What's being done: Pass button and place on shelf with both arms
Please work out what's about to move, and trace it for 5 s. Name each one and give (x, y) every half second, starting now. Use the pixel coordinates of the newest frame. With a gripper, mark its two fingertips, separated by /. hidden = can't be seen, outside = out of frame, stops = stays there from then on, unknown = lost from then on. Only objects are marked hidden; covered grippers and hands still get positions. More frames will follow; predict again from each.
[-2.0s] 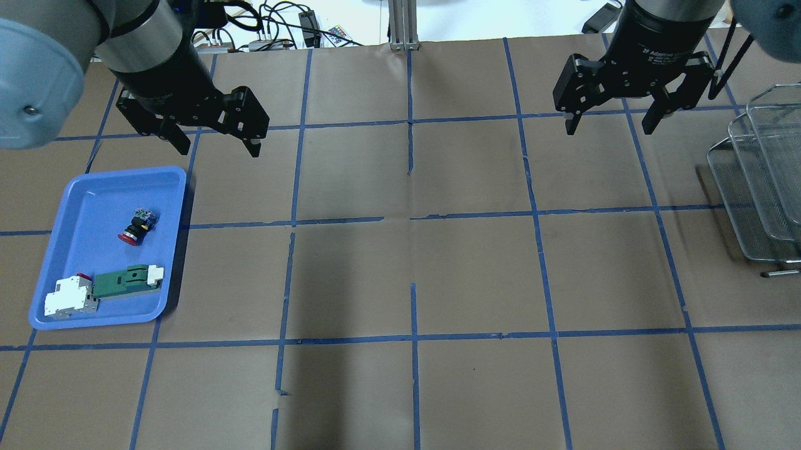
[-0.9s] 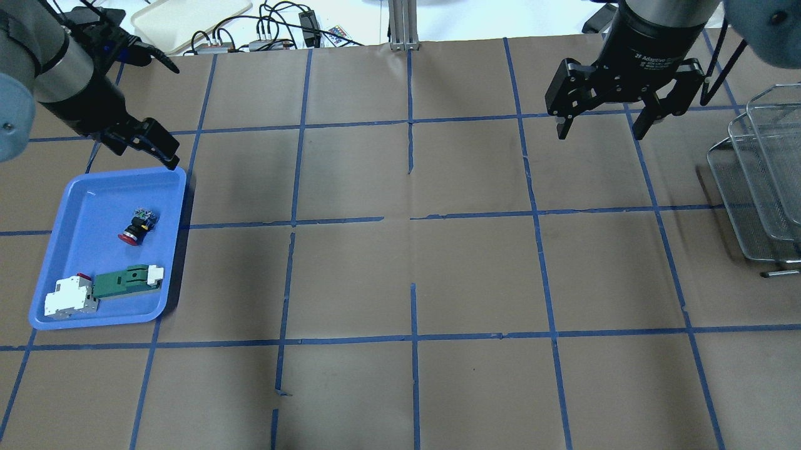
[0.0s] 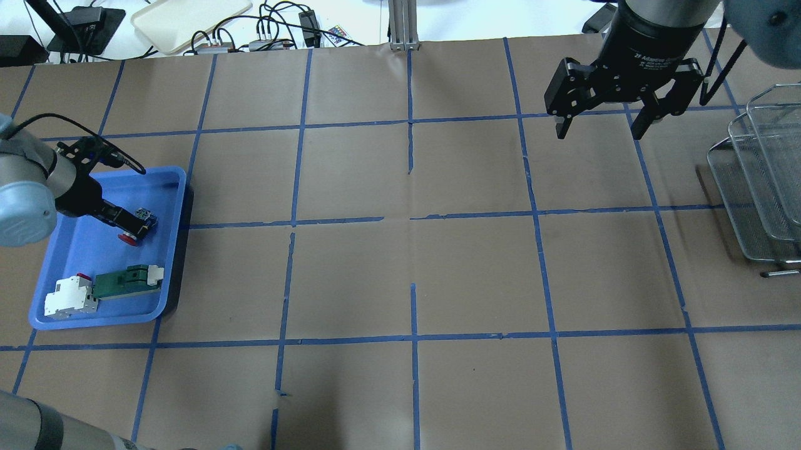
red push button with blue base: (138, 226) (138, 226) (139, 222) (172, 183) (254, 142) (364, 110) (454, 83) (481, 76) (484, 76) (485, 76) (495, 75)
robot's left gripper: (111, 220)/(145, 234) (114, 234)/(146, 247) (125, 236)/(140, 242) (144, 197)/(154, 208) (249, 136)/(252, 153) (371, 108)/(371, 128) (455, 84)/(454, 108) (477, 79)/(476, 105) (479, 80)/(478, 106) (479, 78)/(478, 105) (485, 77)/(484, 104)
robot's right gripper: (562, 134)/(632, 135) (565, 135)/(635, 135) (566, 135)/(635, 135) (565, 135)/(635, 135) (566, 132)/(636, 132) (579, 126)/(651, 123) (582, 121)/(655, 118) (568, 112)/(629, 97) (587, 119)/(626, 82) (565, 109)/(577, 46) (549, 113)/(543, 42)

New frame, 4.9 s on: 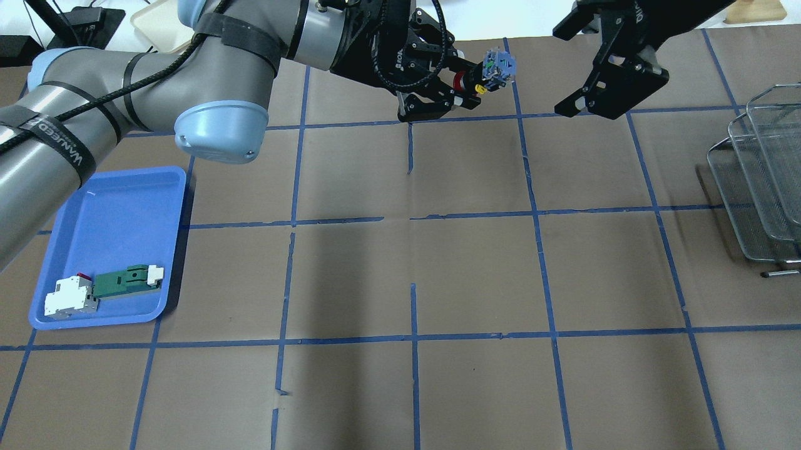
red push button with blue base: (487, 74) (515, 78) (524, 80) (525, 78) (527, 82) (587, 97) (731, 100) hidden hidden hidden hidden
robot's left gripper: (481, 77)/(480, 103) (509, 80)/(507, 109) (517, 83)/(515, 113) (517, 83)/(515, 113) (502, 65)/(499, 125) (435, 72)/(444, 132) (323, 94)/(356, 135) (235, 104)/(293, 127) (220, 123)/(285, 132) (220, 141)/(284, 146) (229, 163)/(293, 166)
robot's right gripper: (557, 111)/(556, 40) (532, 114)/(524, 43) (531, 114)/(524, 43) (529, 102)/(526, 61) (531, 101)/(528, 69) (580, 110)/(578, 81) (735, 106)/(741, 82) outside outside outside (777, 129)/outside

